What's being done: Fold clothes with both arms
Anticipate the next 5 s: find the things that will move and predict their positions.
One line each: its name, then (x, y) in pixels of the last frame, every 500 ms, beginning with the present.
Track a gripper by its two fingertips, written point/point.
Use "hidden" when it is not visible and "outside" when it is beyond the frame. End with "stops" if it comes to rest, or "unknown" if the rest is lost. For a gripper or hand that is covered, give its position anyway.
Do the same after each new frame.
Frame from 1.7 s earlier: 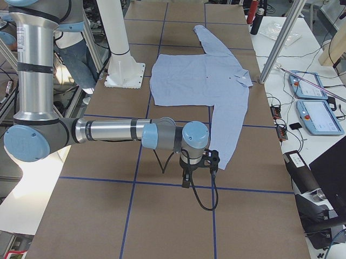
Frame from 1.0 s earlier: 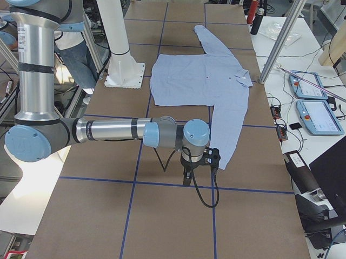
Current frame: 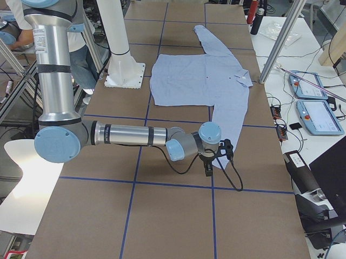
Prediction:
light blue shirt: (208, 89) (208, 89) (208, 89) (208, 89) (208, 89) (208, 89) (208, 89) (208, 89) (207, 86) (206, 83) (205, 80)
robot's right gripper: (205, 155)/(208, 172) (208, 152)/(210, 167) (211, 152)/(213, 166) (211, 154)/(212, 167) (210, 157)/(210, 165) (209, 158)/(210, 166) (210, 159)/(210, 164) (211, 160)/(211, 160) (217, 144)/(217, 144) (224, 114)/(224, 114) (224, 77)/(224, 77)

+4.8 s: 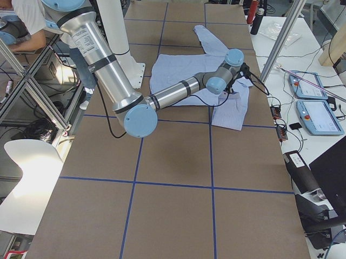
robot's left gripper: outside outside outside outside outside outside outside (201, 4)/(202, 7) (199, 12)/(202, 16) (198, 18)/(201, 21) (196, 24)/(199, 27)
robot's right gripper: (225, 90)/(225, 90) (223, 59)/(223, 59) (222, 47)/(222, 47) (219, 52)/(219, 52) (211, 53)/(211, 53) (205, 45)/(207, 49) (205, 41)/(210, 49) (214, 50)/(218, 59) (215, 63)/(219, 73) (214, 75)/(219, 86) (214, 76)/(219, 87)

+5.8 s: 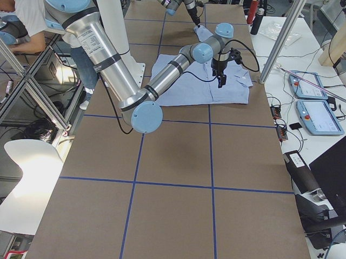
robot's left gripper: (197, 27)/(199, 28) (197, 27)/(199, 28) (197, 27)/(199, 28) (197, 26)/(198, 27) (197, 26)/(198, 27) (198, 26)/(198, 26) (200, 25)/(200, 25) (204, 22)/(204, 22) (212, 25)/(212, 25) (215, 32)/(216, 32) (215, 34)/(215, 34)
robot's right gripper: (214, 76)/(220, 87) (214, 76)/(220, 87) (214, 76)/(219, 87) (214, 76)/(219, 87) (214, 76)/(219, 87) (214, 76)/(219, 87) (213, 77)/(219, 88) (211, 81)/(216, 92) (208, 90)/(212, 101) (207, 94)/(211, 106) (207, 96)/(211, 107)

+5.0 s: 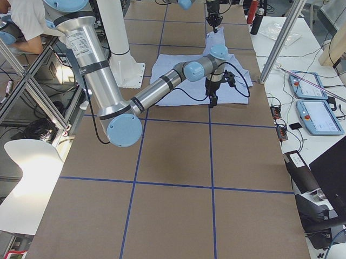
robot's left gripper: (215, 34)/(215, 34) (217, 40)/(217, 40) (219, 46)/(219, 46) (219, 56)/(219, 56) (214, 70)/(214, 70) (203, 79)/(206, 80) (200, 73)/(205, 75) (193, 53)/(198, 56) (190, 44)/(193, 46) stops
robot's right gripper: (207, 96)/(211, 107) (207, 96)/(211, 108) (207, 96)/(211, 108) (207, 98)/(210, 109) (207, 98)/(210, 110) (207, 98)/(211, 110) (205, 98)/(207, 110) (190, 98)/(190, 110) (170, 97)/(168, 108) (161, 97)/(159, 107) (156, 99)/(155, 108)

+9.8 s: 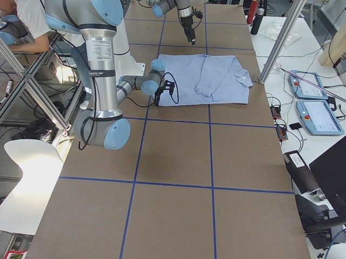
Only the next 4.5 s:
robot's left gripper: (190, 43)/(194, 45) (190, 43)/(194, 45) (189, 43)/(193, 46) (176, 48)/(179, 52) (164, 51)/(168, 56) (162, 51)/(165, 57) (161, 53)/(164, 58) (162, 54)/(164, 58) stops
robot's right gripper: (158, 100)/(157, 106) (158, 103)/(157, 103) (158, 101)/(158, 101) (160, 94)/(160, 94) (162, 92)/(162, 92) (163, 90)/(163, 90) stops

